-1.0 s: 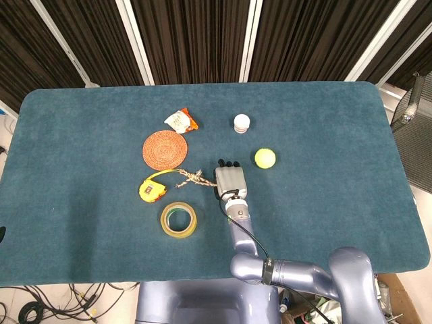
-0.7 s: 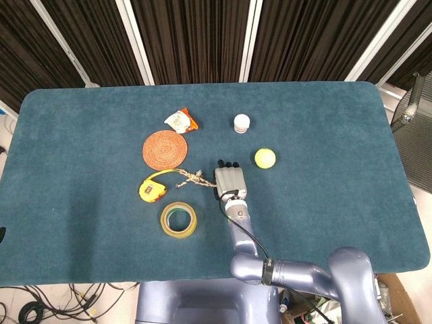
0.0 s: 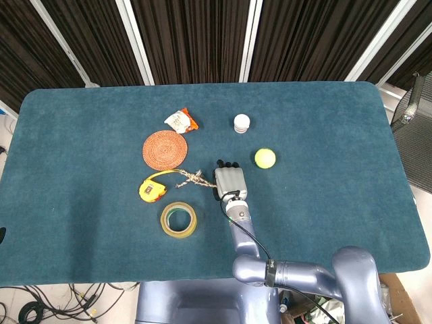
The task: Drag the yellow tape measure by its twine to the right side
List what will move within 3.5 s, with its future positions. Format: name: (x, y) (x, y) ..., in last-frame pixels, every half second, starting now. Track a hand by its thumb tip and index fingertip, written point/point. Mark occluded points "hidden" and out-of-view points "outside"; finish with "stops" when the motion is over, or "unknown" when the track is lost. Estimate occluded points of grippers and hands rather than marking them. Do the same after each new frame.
yellow tape measure: (153, 190) (155, 190) (200, 182) (255, 178) (287, 178) (303, 178) stops
knotted twine: (196, 179) (212, 174) (268, 165) (326, 162) (350, 162) (341, 163) (305, 189) (305, 189)
right robot hand: (216, 177)/(220, 164) (238, 161)/(242, 148) (296, 142)/(303, 132) (360, 140)/(369, 132) (382, 141)/(391, 133) (353, 141)/(360, 132) (302, 178)/(303, 135) (342, 209)/(350, 163)

